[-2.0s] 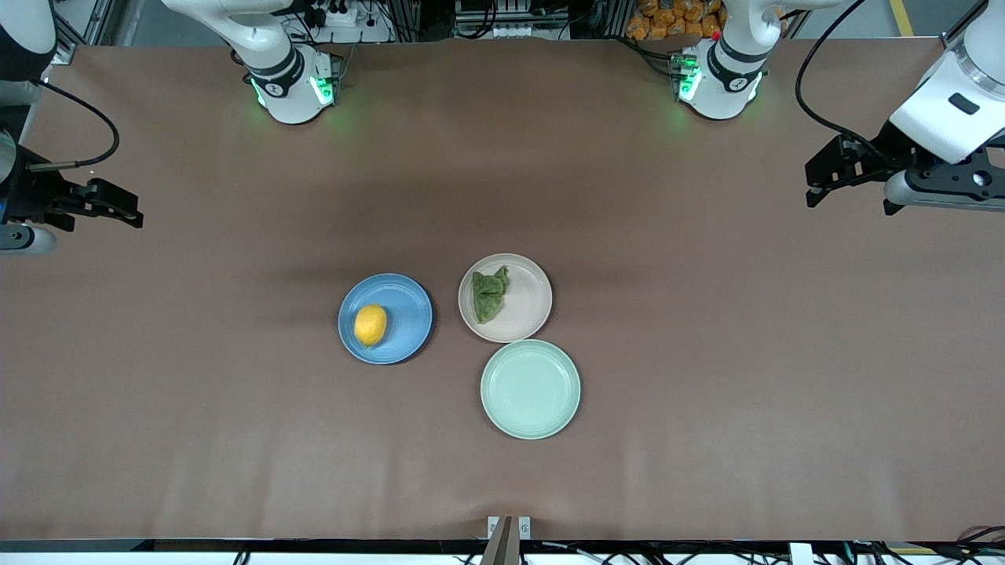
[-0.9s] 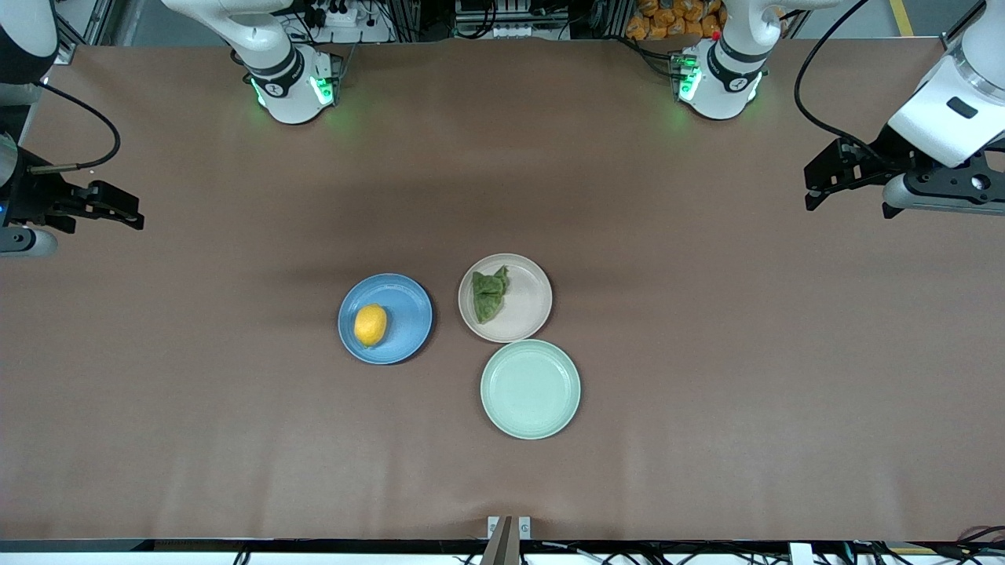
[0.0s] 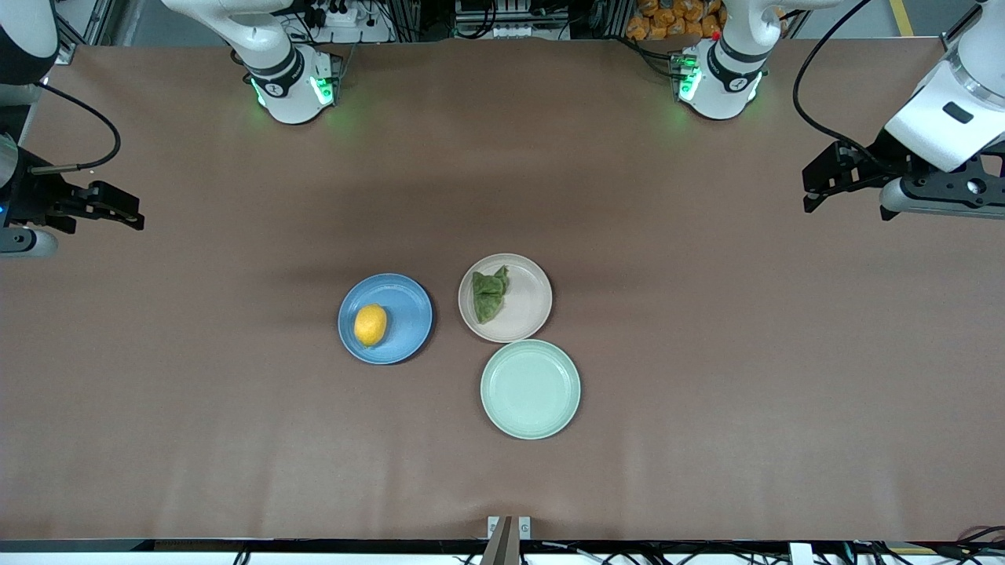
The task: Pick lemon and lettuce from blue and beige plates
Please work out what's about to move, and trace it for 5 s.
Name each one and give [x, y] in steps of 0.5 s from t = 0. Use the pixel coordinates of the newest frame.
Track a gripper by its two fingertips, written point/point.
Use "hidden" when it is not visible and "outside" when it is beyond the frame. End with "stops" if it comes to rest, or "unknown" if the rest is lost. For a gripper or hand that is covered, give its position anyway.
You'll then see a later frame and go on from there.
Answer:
robot's left gripper: [809, 208]/[880, 214] [795, 217]/[863, 224] [717, 245]/[777, 251] [614, 255]/[666, 260] [538, 264]/[586, 265] [501, 279]/[545, 276] [488, 280]/[531, 279] [475, 282]/[516, 283] [469, 289]/[510, 290] [468, 292]/[508, 293] [477, 297]/[497, 297]
robot's right gripper: [78, 228]/[141, 224] [79, 227]/[141, 224] [84, 228]/[146, 224] [136, 256]/[193, 248] [214, 292]/[268, 286] [283, 311]/[330, 310] [334, 320]/[378, 320] [352, 322]/[393, 322] [359, 323]/[396, 324] [365, 324]/[391, 324] [349, 324]/[376, 324]

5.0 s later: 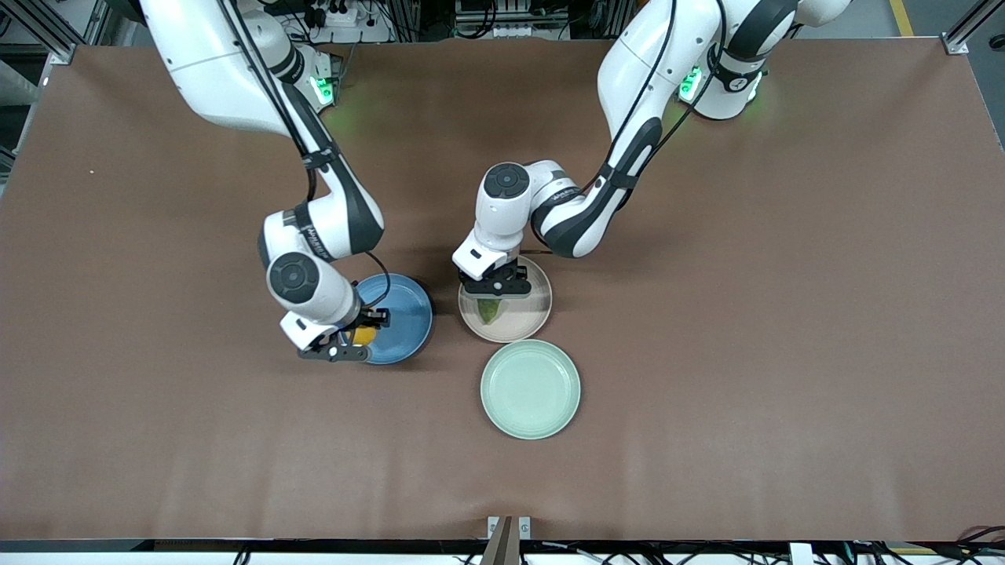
yellow lemon: [363, 330] [311, 336] [248, 343] [236, 347] stops
green lettuce leaf: [490, 295] [491, 295] [514, 304] [586, 331] hidden [717, 374] [705, 381] stops
robot's left gripper: [476, 296]/[498, 296] [482, 301]/[485, 301] [507, 305]/[509, 305] [578, 332]/[580, 332] [677, 359]/[680, 359] [720, 359]/[748, 361] [710, 321]/[760, 323] [729, 280]/[781, 281] [754, 257]/[813, 258] [791, 195]/[860, 202] [807, 173]/[879, 182]
robot's right gripper: [350, 323]/[378, 324] [299, 332]/[328, 329] [234, 342]/[264, 335] [224, 348]/[252, 341] [231, 350]/[258, 343] [230, 350]/[256, 342] [220, 351]/[261, 339] [218, 346]/[259, 335] [202, 340]/[245, 330] [163, 327]/[211, 316] [116, 280]/[170, 271]

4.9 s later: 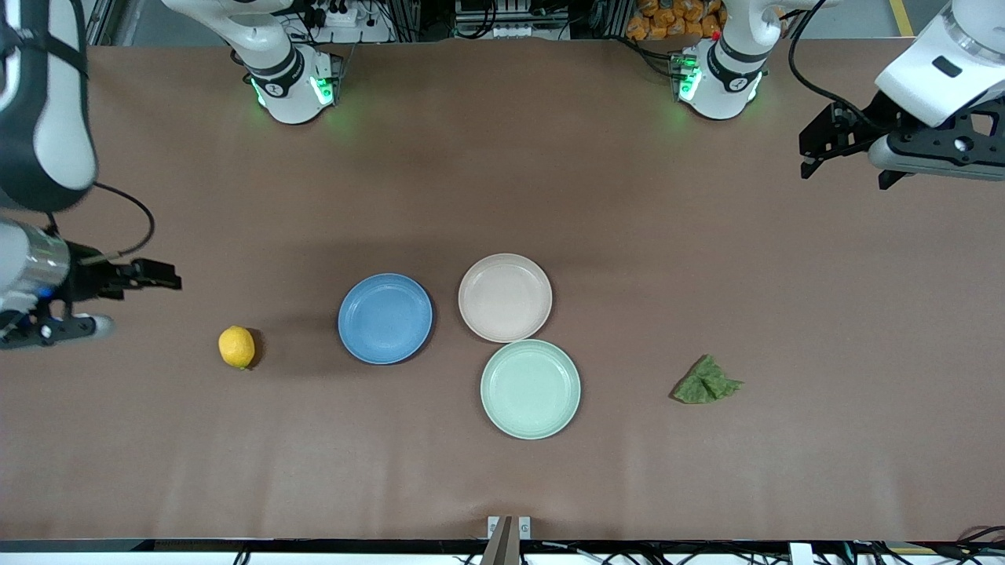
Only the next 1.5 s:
robot's right gripper: [126, 294]/[179, 284] [90, 239]/[147, 235] [67, 207]/[127, 209] [56, 224]/[114, 228]

